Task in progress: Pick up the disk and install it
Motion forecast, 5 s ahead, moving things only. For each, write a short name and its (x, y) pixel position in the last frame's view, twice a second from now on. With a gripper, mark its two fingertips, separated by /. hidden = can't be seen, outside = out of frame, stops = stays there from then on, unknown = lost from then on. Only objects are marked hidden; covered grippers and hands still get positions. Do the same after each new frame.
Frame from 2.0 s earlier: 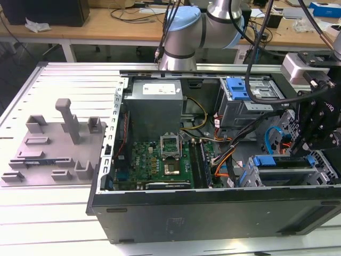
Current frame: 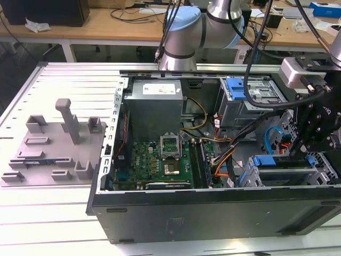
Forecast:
gripper: (298, 151)/(299, 154) (297, 151)/(299, 154) (297, 152)/(298, 155) (297, 152)/(298, 155) (296, 153)/(298, 156) (297, 150)/(300, 155) (301, 140)/(308, 151) (306, 135)/(312, 146) stops

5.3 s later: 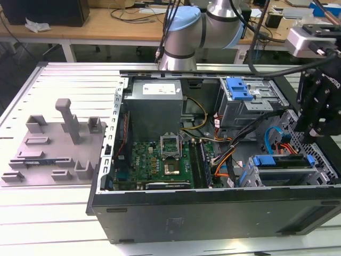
gripper: (300, 129)/(306, 139) (291, 129)/(298, 139) (288, 130)/(293, 141) (286, 131)/(292, 141) (288, 135)/(289, 138) (288, 136)/(289, 138) (287, 136)/(289, 139) (287, 137)/(289, 139) (289, 139)/(290, 142) (293, 144)/(295, 147) (293, 145)/(295, 147)

